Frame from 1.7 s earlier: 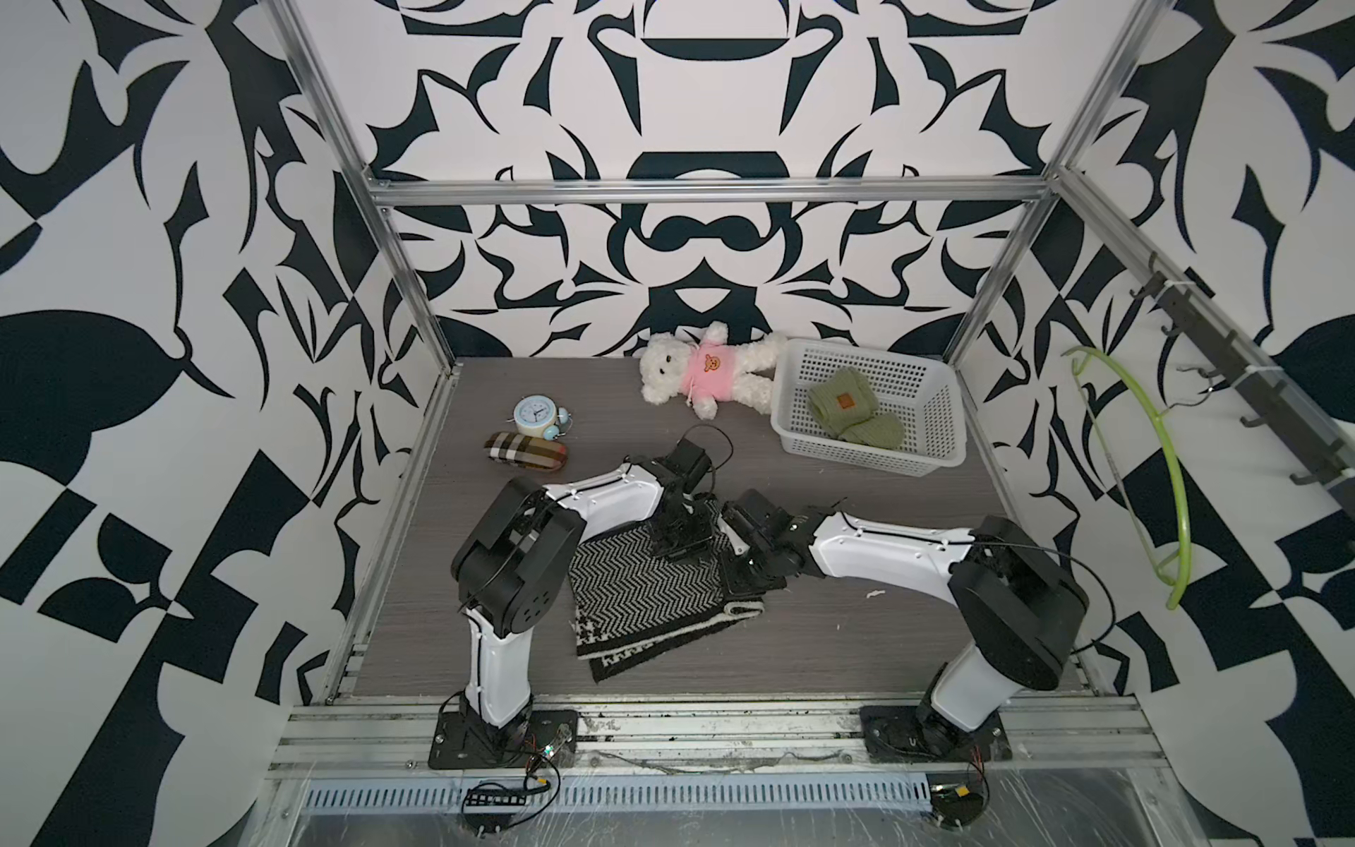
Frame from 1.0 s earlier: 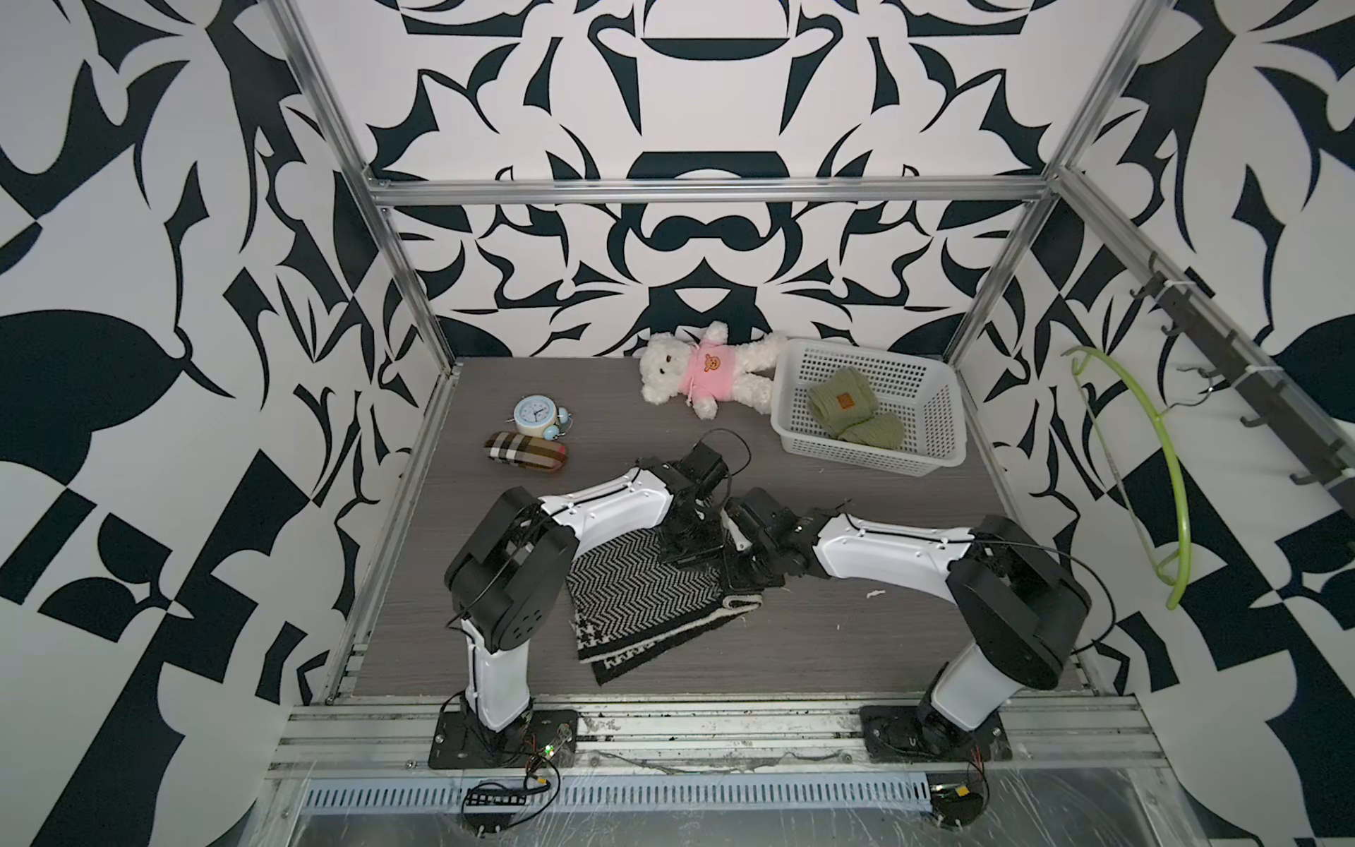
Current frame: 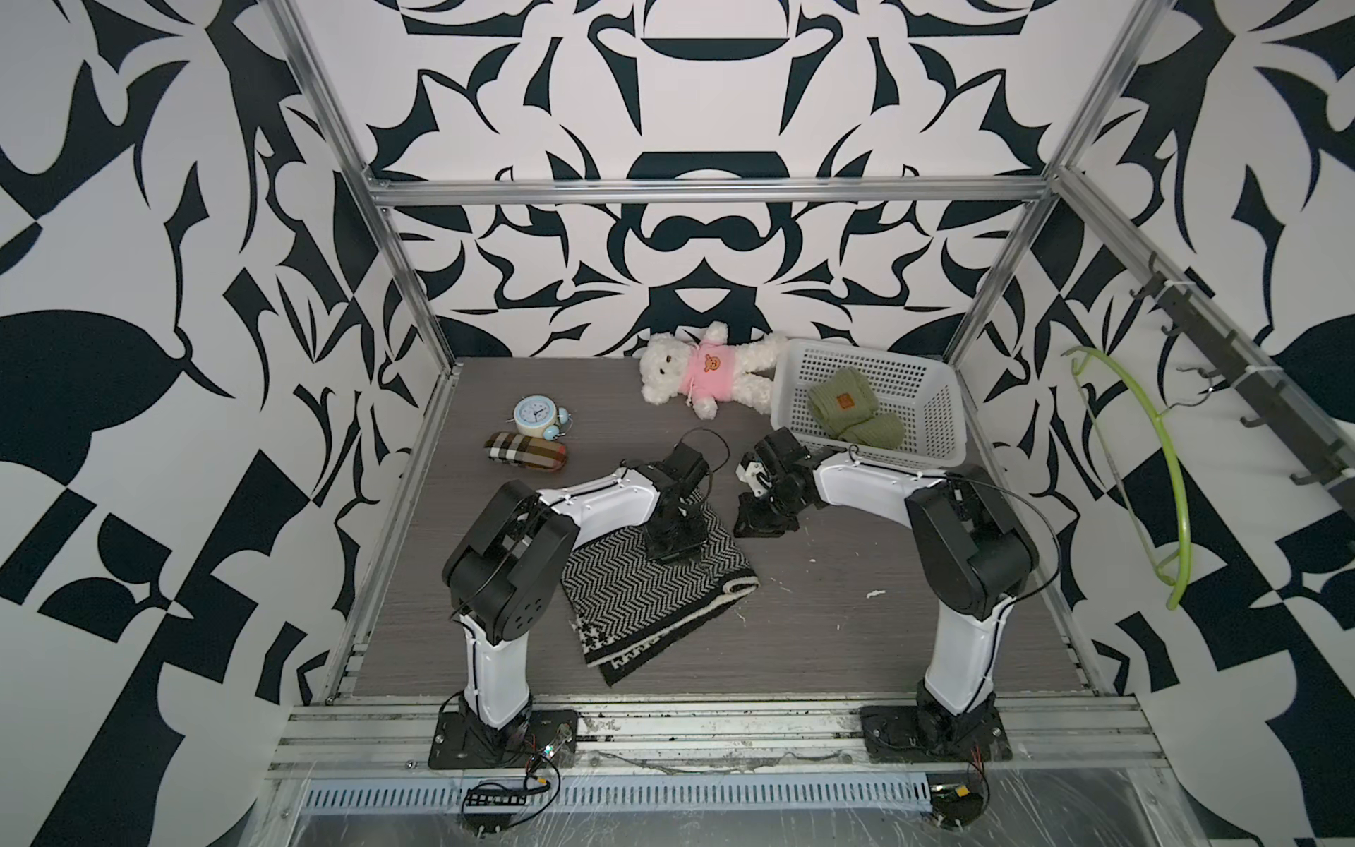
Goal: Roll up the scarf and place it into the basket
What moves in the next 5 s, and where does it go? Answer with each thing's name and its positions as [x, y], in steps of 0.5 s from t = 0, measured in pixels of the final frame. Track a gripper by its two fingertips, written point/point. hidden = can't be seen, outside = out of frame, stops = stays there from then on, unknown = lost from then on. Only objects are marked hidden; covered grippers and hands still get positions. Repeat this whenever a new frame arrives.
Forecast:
black and white patterned scarf: [648, 589] [646, 589] [644, 589] [639, 590] [627, 599] [618, 603] [614, 595] [628, 600] stops
robot's left gripper: [687, 561]/[695, 558] [686, 562]/[694, 559] [686, 562]/[694, 558] [682, 565]/[690, 561] [668, 575]/[677, 572] [661, 580]/[669, 576] [644, 567]/[653, 564] [674, 551]/[684, 547] [702, 564]/[708, 562] [687, 577]/[687, 577] [652, 598]/[652, 598]
robot's right gripper: [734, 535]/[742, 535] [717, 548]/[724, 549] [706, 547]/[714, 551] [697, 552]/[707, 557] [680, 561]/[689, 565] [676, 570]/[676, 570] [685, 588]/[685, 588] [702, 589]/[702, 589] [710, 585]/[711, 585] [704, 586]/[704, 585] [685, 582]/[698, 579]

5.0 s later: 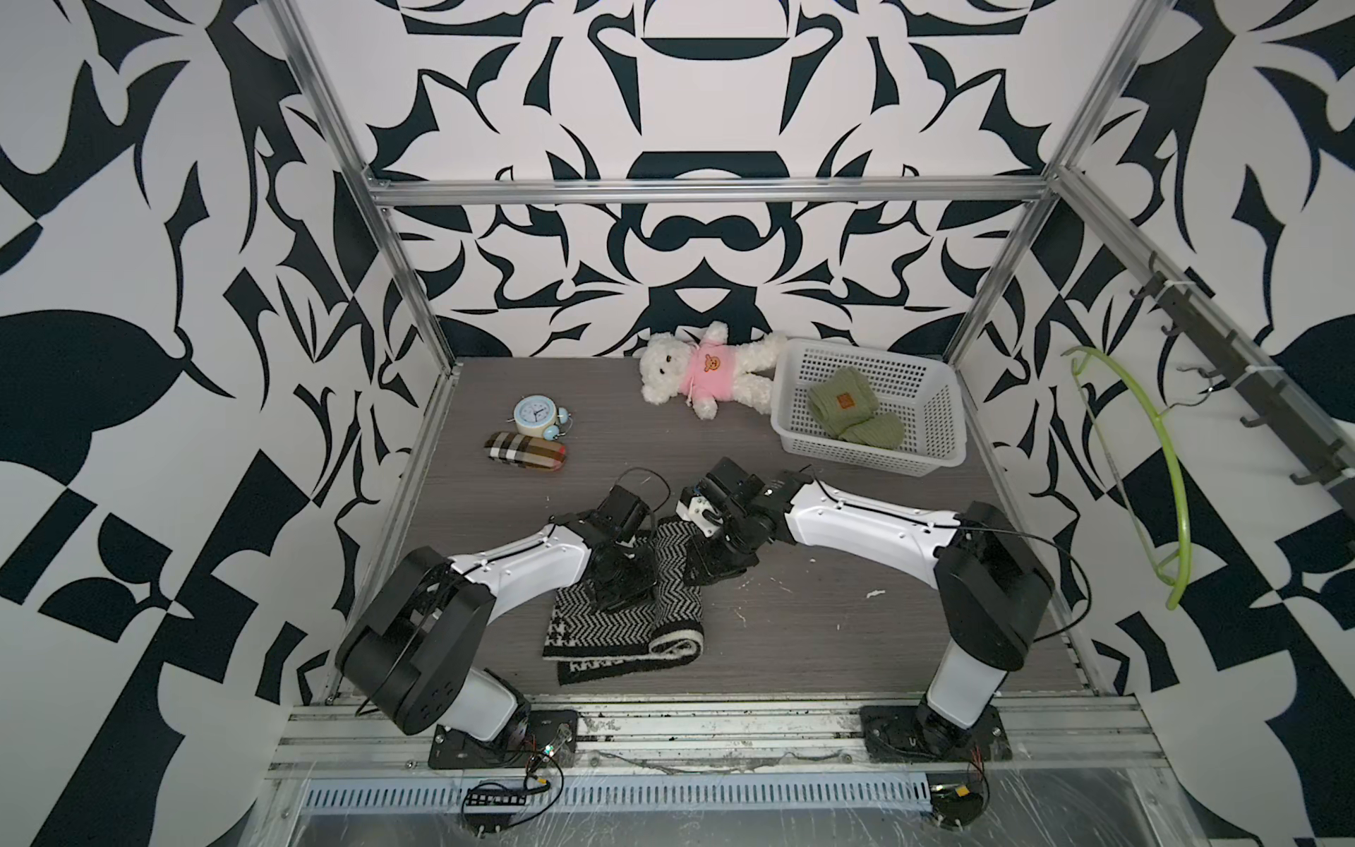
black and white patterned scarf: [631, 603] [641, 605] [645, 606] [646, 606] [646, 606] [642, 604] [633, 587] [628, 573] [630, 572] [650, 575] [661, 578]
robot's left gripper: [652, 598]/[652, 598] [654, 593]/[654, 593] [685, 564]/[689, 562] [699, 576]/[702, 575] [697, 585]/[700, 584] [692, 585]/[693, 584] [686, 582]/[687, 581] [683, 577]/[684, 576] [682, 573]/[684, 572] [660, 579]/[690, 564] [699, 585]/[699, 585]
robot's right gripper: [685, 582]/[698, 579] [690, 579]/[705, 575] [693, 581]/[707, 577] [717, 578]/[732, 575] [743, 593]/[757, 591] [710, 596]/[722, 597] [688, 591]/[695, 595] [679, 594]/[680, 595] [686, 588]/[687, 588] [714, 590]/[715, 590] [724, 590]/[725, 590]

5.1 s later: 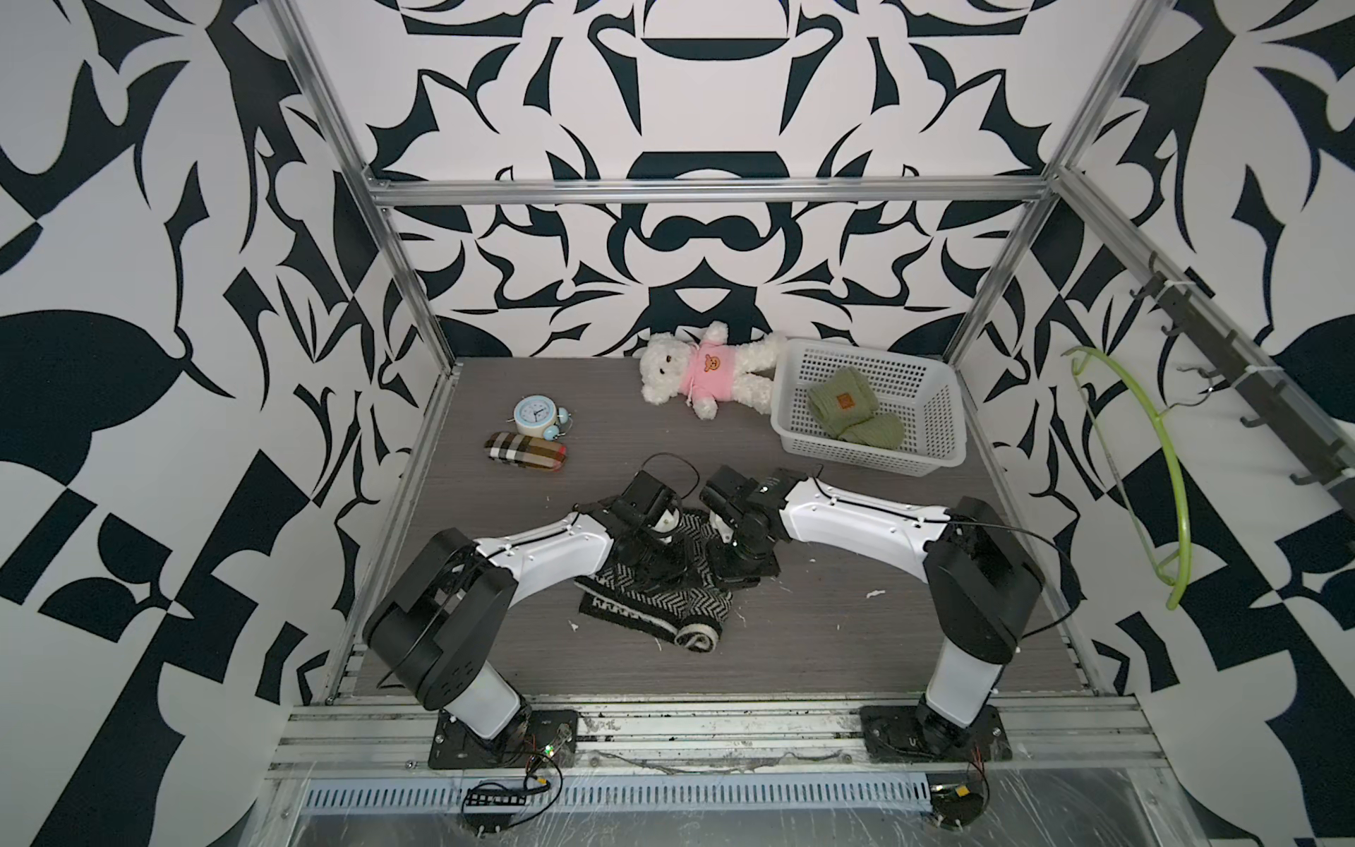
black and white patterned scarf: [663, 578] [656, 570] [655, 570] [653, 570] [659, 566] [661, 565] [662, 564] [674, 565] [694, 574] [698, 579] [684, 575]
robot's left gripper: [696, 582]/[697, 582] [680, 582]/[681, 582] [682, 583]/[682, 583] [683, 582]/[683, 582] [688, 579]/[688, 579] [689, 578]/[689, 578] [690, 577]/[690, 577] [685, 573]/[686, 573] [686, 557]/[700, 551] [723, 571]/[735, 566] [690, 570]/[690, 570]
robot's right gripper: [724, 588]/[725, 588] [731, 569]/[747, 567] [700, 574]/[714, 574] [672, 568]/[697, 575] [681, 586]/[715, 593] [731, 595]/[762, 601] [711, 575]/[723, 579] [720, 580]/[720, 580] [756, 589]/[757, 589] [749, 583]/[750, 583] [736, 572]/[755, 570]

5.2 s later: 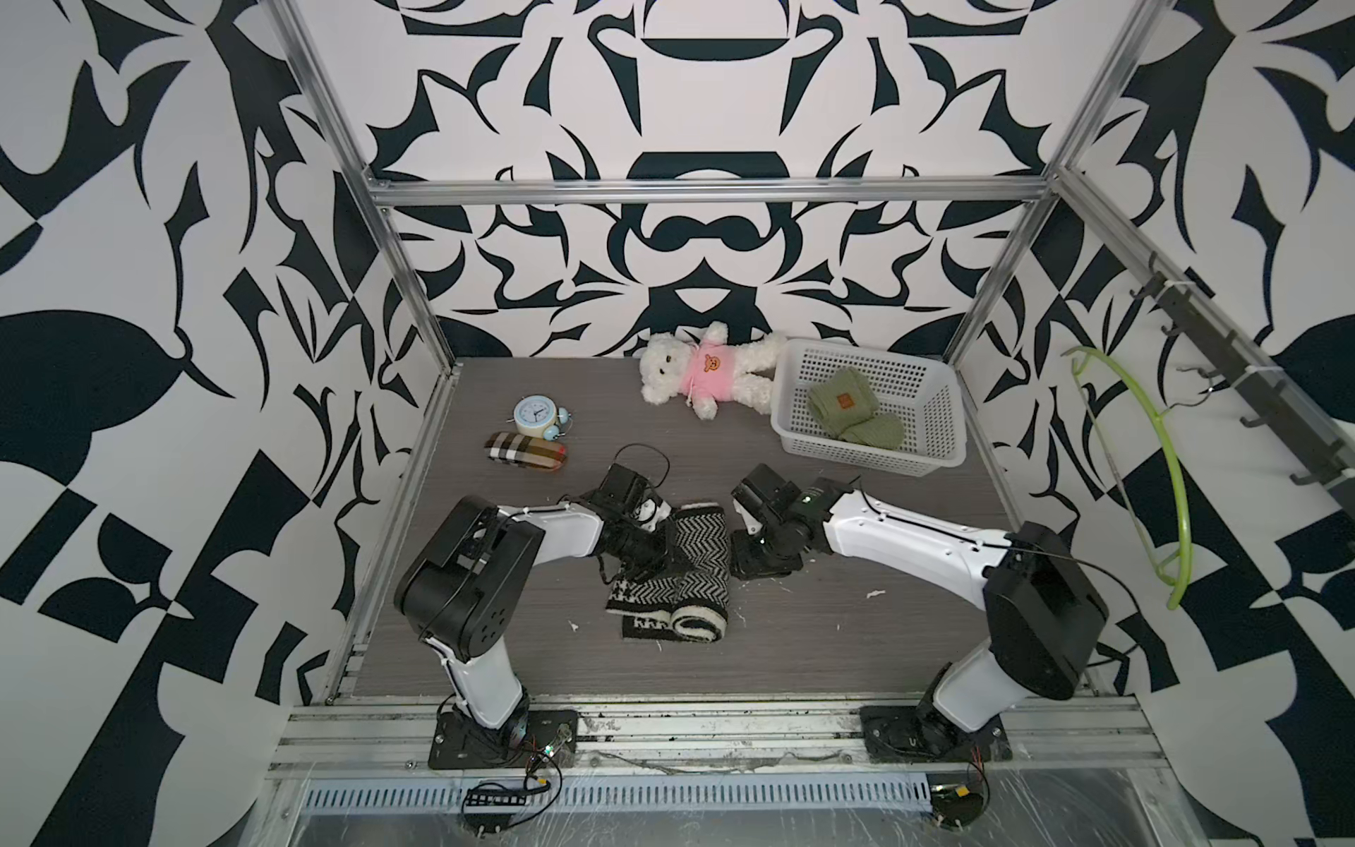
black and white patterned scarf: [675, 572] [672, 572] [662, 568] [652, 563] [681, 578] [705, 574] [694, 554] [683, 542] [676, 539] [674, 538] [686, 529]
robot's left gripper: [689, 571]/[689, 571] [688, 572]/[688, 572] [683, 569]/[683, 569] [671, 565]/[673, 564] [669, 572]/[691, 565] [708, 576]/[709, 575] [679, 555]/[680, 554] [674, 557]/[675, 556] [673, 556]/[674, 556] [674, 557]/[675, 556] [636, 536]/[649, 525]
robot's right gripper: [730, 572]/[749, 571] [713, 579]/[734, 579] [685, 574]/[697, 576] [688, 580]/[689, 580] [721, 590]/[723, 590] [734, 586]/[737, 586] [737, 571]/[758, 570] [700, 557]/[718, 560] [669, 535]/[691, 552] [668, 540]/[677, 546] [677, 541]/[681, 543]

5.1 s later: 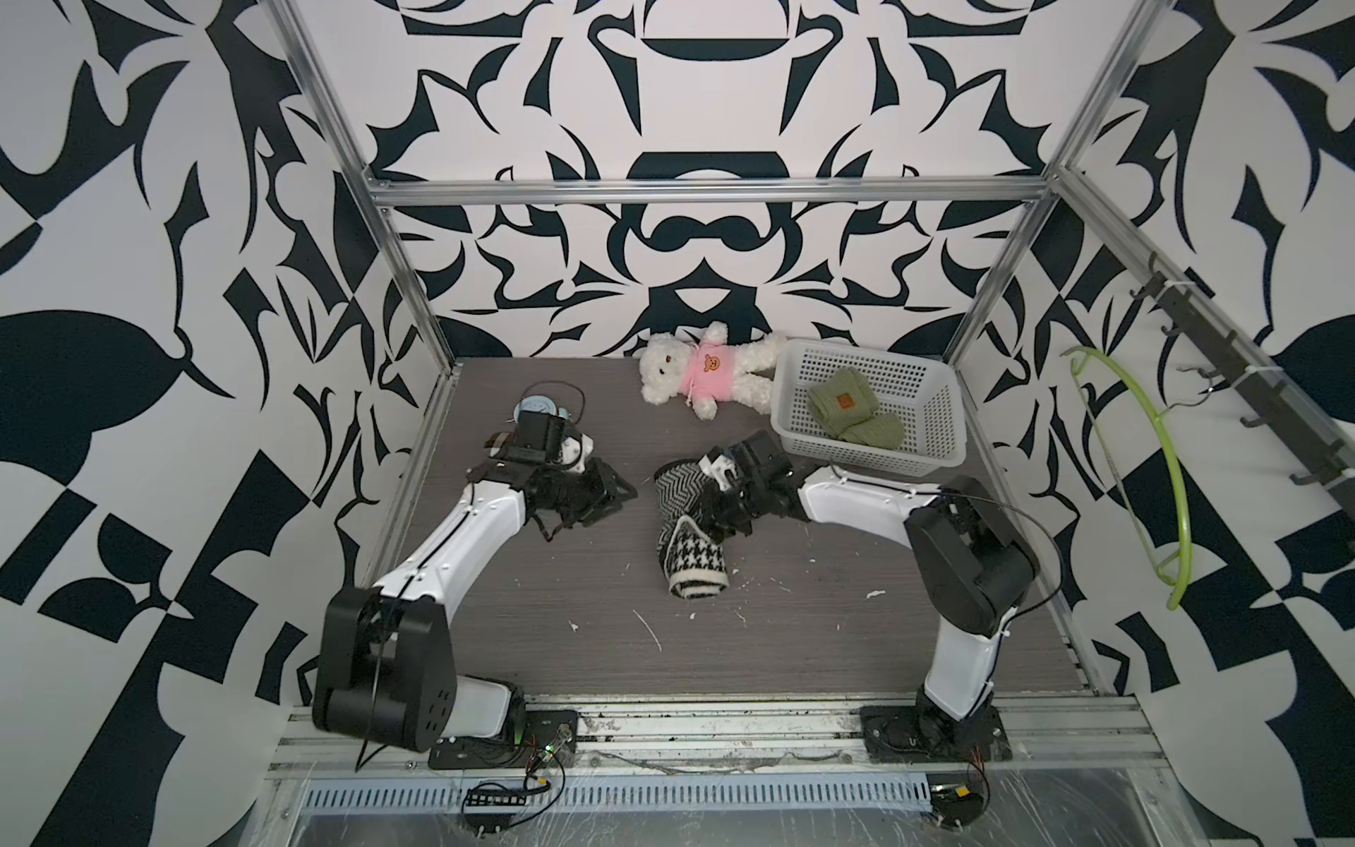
black and white patterned scarf: [688, 527] [773, 420] [835, 353] [884, 387] [916, 419] [917, 429] [919, 434] [922, 436] [929, 435] stops
white plastic basket: [868, 407] [868, 407] [868, 407] [867, 409] [868, 415] [873, 423] [877, 426] [882, 428] stops
robot's left gripper: [621, 506]/[634, 495] [603, 522]/[617, 509] [605, 524]/[619, 512] [609, 524]/[622, 512] [609, 526]/[622, 514] [610, 526]/[622, 513] [611, 525]/[623, 513] [613, 525]/[625, 513] [604, 522]/[626, 502] [504, 479]/[554, 461] [486, 491]/[537, 477]
robot's right gripper: [685, 524]/[689, 526] [811, 358]/[815, 361] [820, 355]/[823, 358] [937, 376]/[941, 380] [905, 412]/[910, 415] [908, 410]/[950, 432] [930, 383]/[940, 388] [910, 472]/[910, 472] [909, 440]/[934, 457] [884, 460]/[930, 480] [878, 462]/[929, 471]

